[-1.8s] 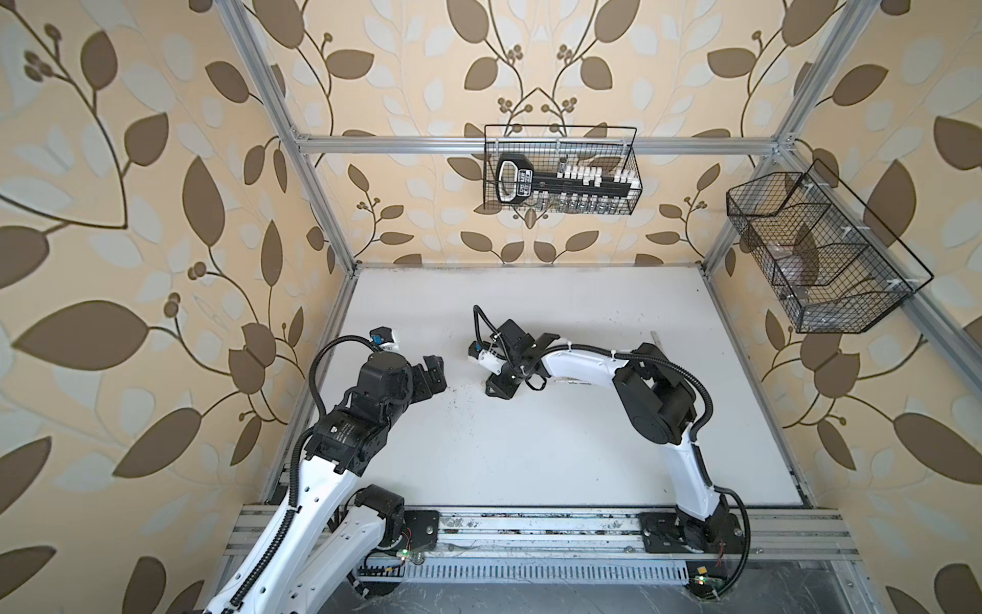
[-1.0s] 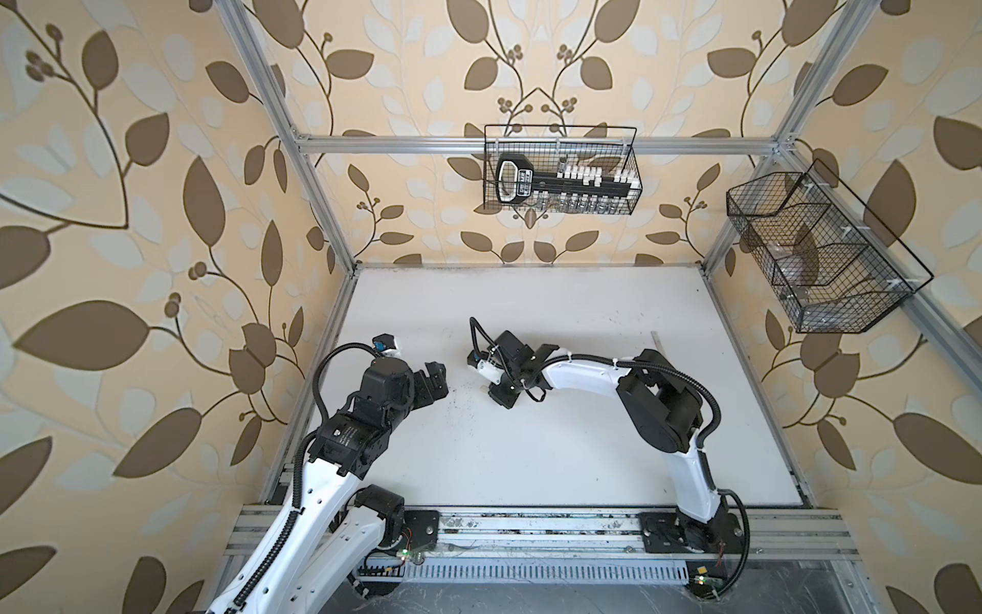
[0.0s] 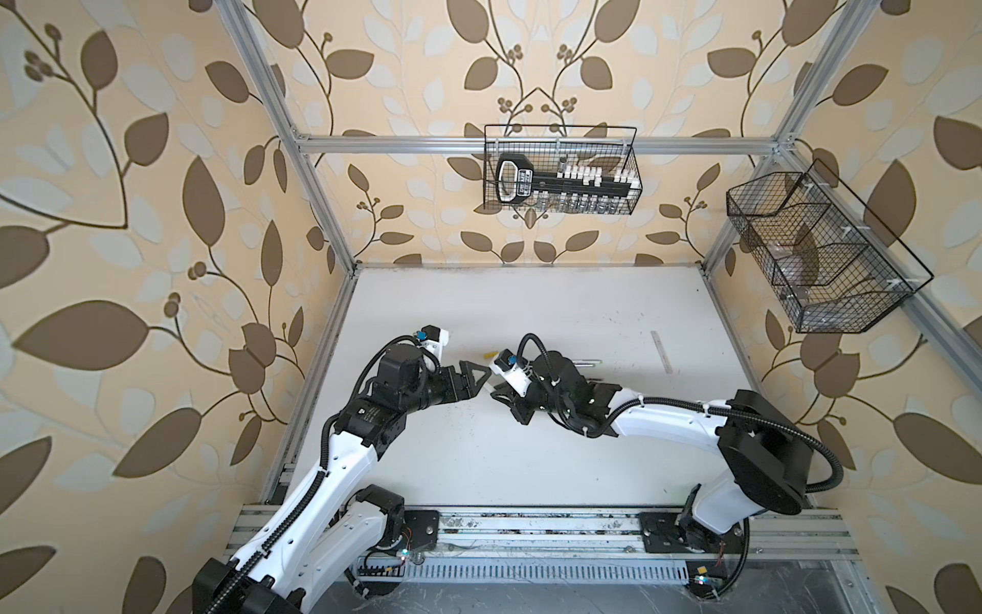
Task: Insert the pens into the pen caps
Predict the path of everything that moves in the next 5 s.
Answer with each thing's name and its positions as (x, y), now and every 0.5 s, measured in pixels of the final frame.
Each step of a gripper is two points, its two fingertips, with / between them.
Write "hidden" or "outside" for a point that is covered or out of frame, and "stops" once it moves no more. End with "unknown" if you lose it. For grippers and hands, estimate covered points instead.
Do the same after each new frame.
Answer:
robot's left gripper: (463, 377)/(489, 371) (471, 377)/(490, 373) (485, 380)/(491, 378) (488, 379)/(490, 378) (479, 380)/(482, 380) stops
robot's right gripper: (492, 395)/(494, 392) (499, 397)/(501, 393) (498, 396)/(500, 392) (494, 390)/(496, 387) (501, 384)/(509, 373) (554, 354)/(571, 343) (576, 355)/(591, 347) (588, 361)/(602, 353) (582, 376)/(592, 369) stops

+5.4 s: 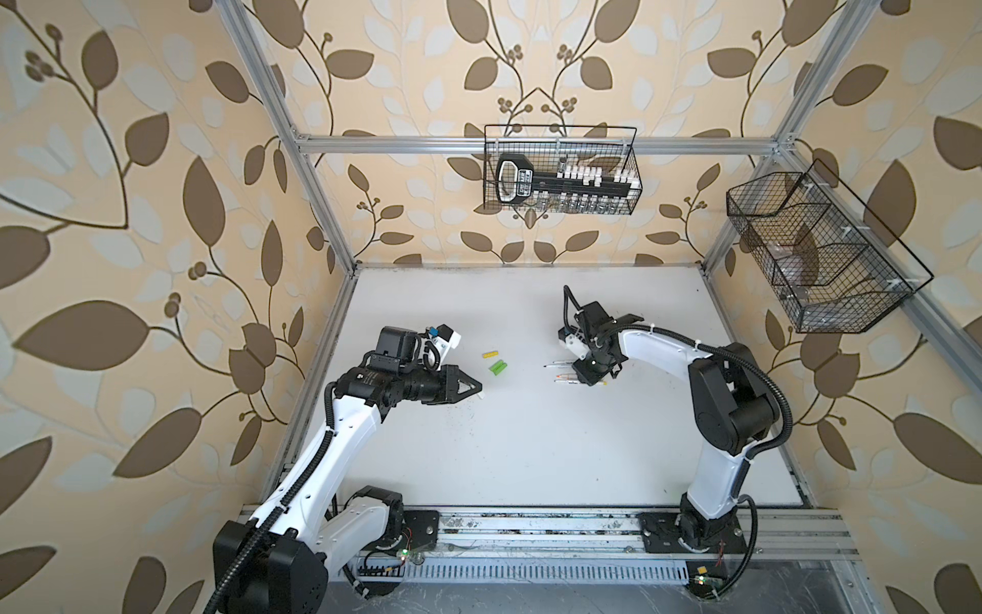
beige pen: (580, 378) (580, 378) (582, 375) (578, 383) (559, 399) (531, 409) (514, 408) (509, 404) stops
white pen with yellow end: (580, 382) (580, 382) (577, 416) (566, 466) (556, 497) (555, 505) stops
robot's right gripper: (580, 381)/(588, 375) (581, 380)/(587, 375) (581, 382)/(588, 377) (579, 384)/(582, 381) (562, 407)/(564, 404) (527, 415)/(529, 412) (515, 413)/(517, 410) (506, 408)/(509, 404) stops

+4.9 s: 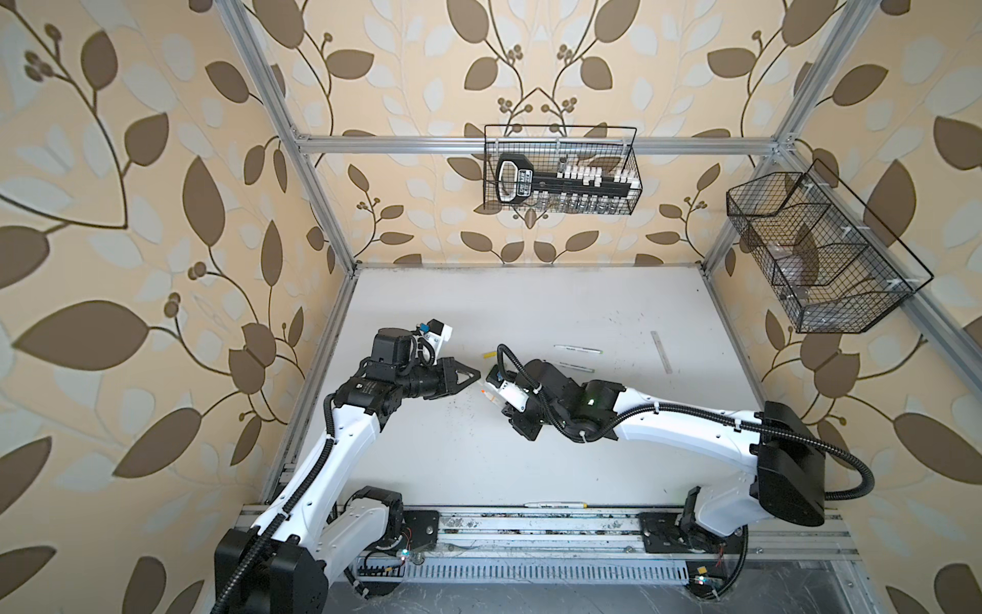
robot's right gripper: (505, 412)/(506, 408) (505, 411)/(507, 408) (505, 409)/(507, 406) (504, 408)/(506, 404) (501, 405)/(503, 401) (500, 401)/(502, 398) (499, 399)/(501, 395) (497, 397)/(499, 394) (498, 399)/(500, 396) (502, 400)/(504, 397) (497, 390)/(499, 387)

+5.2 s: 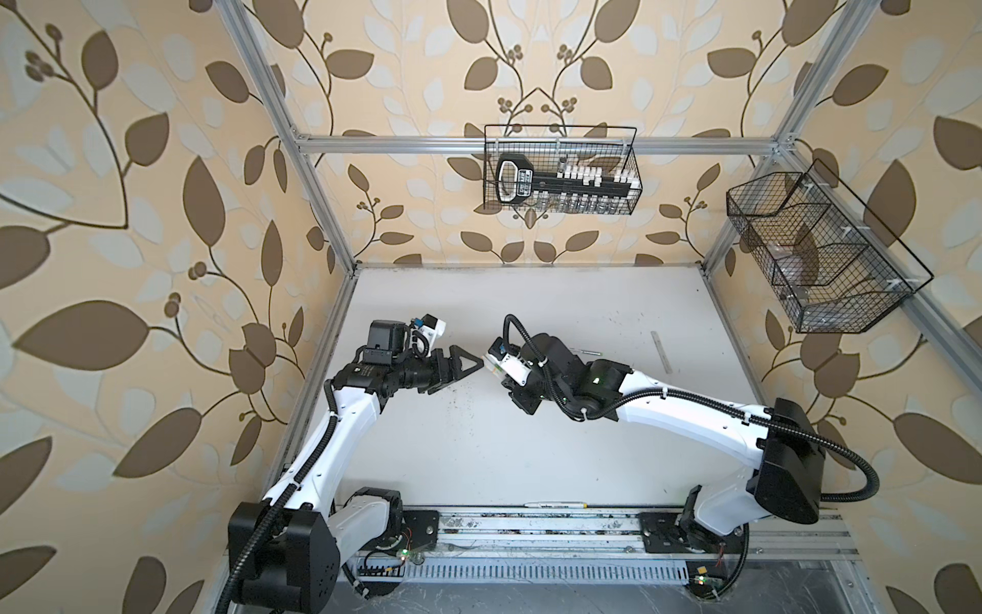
beige pen cap: (494, 370) (528, 353) hidden hidden hidden (643, 338) stops
beige pen: (508, 384) (540, 367) hidden (652, 358) stops
white pen with yellow end: (555, 505) (555, 505) (555, 505) (555, 505) (555, 505) (555, 505) (555, 505) (555, 505) (555, 500) (554, 462) (545, 405)
robot's right gripper: (505, 383)/(507, 380) (572, 366)/(574, 365) (637, 370)/(640, 369) (649, 356)/(656, 354) (620, 361)/(642, 353) (559, 443)/(575, 423) (553, 500)/(566, 476) (557, 512)/(563, 497) (557, 507)/(559, 503) (558, 460)/(560, 458) (540, 406)/(542, 405)

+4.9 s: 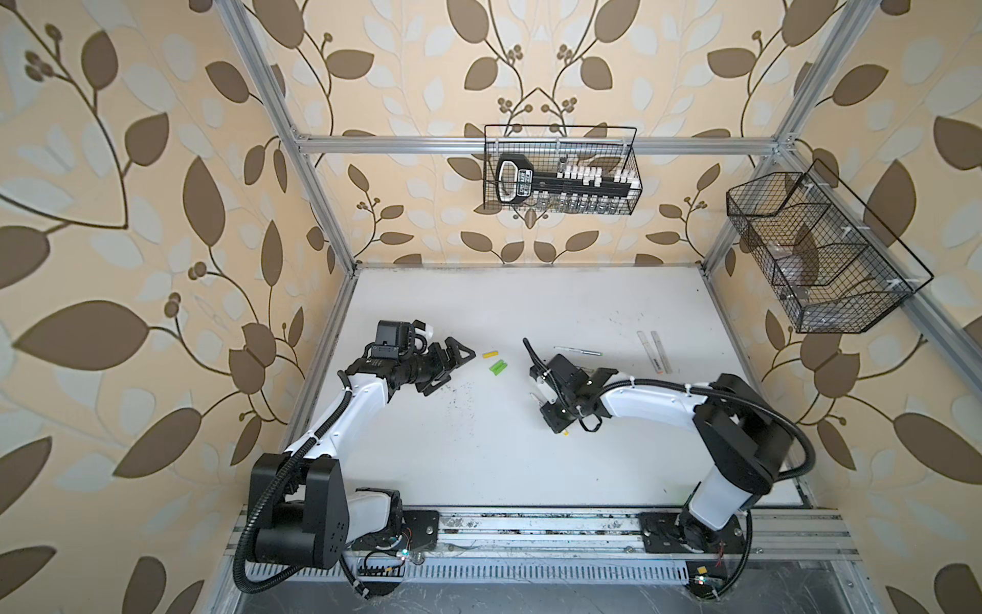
white pen with yellow end: (548, 410) (526, 373) (525, 367) (517, 379) (508, 399) (517, 408) (534, 420) (552, 424) (563, 412) (569, 411) (573, 411)
green pen cap: (500, 370) (500, 370) (500, 370) (491, 376) (476, 396) (474, 398) (474, 398) (475, 399) (485, 411) stops
robot's left gripper: (450, 375)/(473, 354) (438, 378)/(464, 356) (437, 378)/(463, 356) (436, 381)/(462, 358) (437, 386)/(462, 363) (441, 396)/(462, 373) (454, 391)/(473, 369) (472, 389)/(491, 370) (477, 410)/(498, 391) (487, 419)/(510, 402) (486, 411)/(509, 395)
robot's right gripper: (549, 417)/(551, 416) (530, 380)/(531, 379) (527, 377)/(528, 376) (519, 387)/(520, 386) (508, 407)/(509, 406) (520, 417)/(521, 415) (536, 428)/(538, 426) (554, 427)/(555, 425) (562, 412)/(563, 411) (571, 414)/(572, 413) (573, 416)/(574, 415)

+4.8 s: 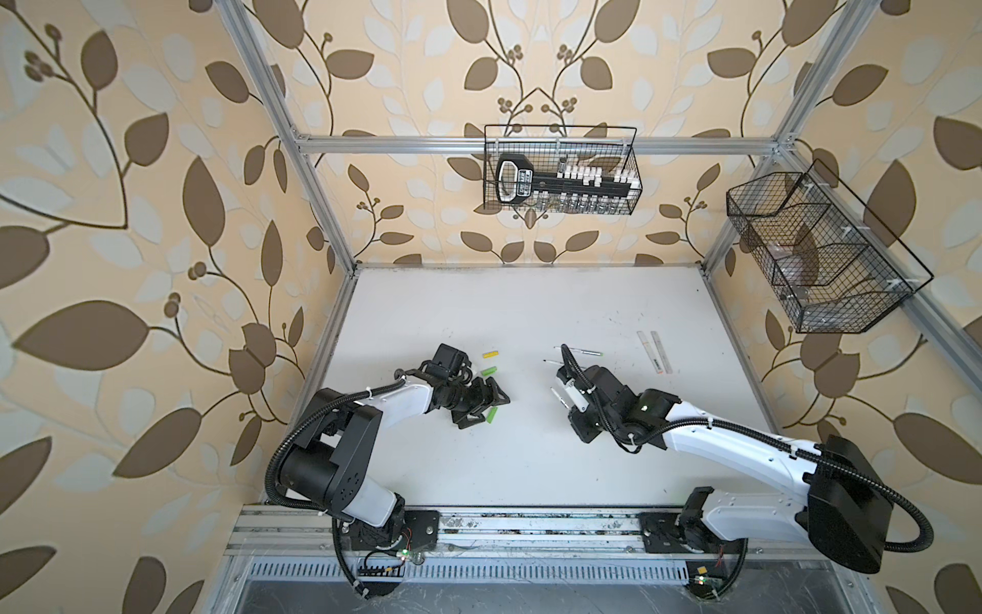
white pen with yellow end: (572, 411) (578, 412) (587, 409) (584, 412) (568, 419) (547, 424) stops
robot's left gripper: (485, 417)/(508, 401) (492, 402)/(515, 388) (505, 416)/(530, 405) (488, 428)/(516, 417) (471, 425)/(499, 416) (476, 423)/(491, 419) (482, 421)/(491, 418) (483, 421)/(489, 419) (489, 422)/(497, 421) (482, 423)/(491, 422) (480, 424)/(490, 424)
robot's right gripper: (572, 415)/(573, 414) (576, 417)/(578, 416) (590, 410)/(592, 410) (585, 415)/(586, 414) (562, 427)/(563, 426) (545, 429)/(546, 427) stops

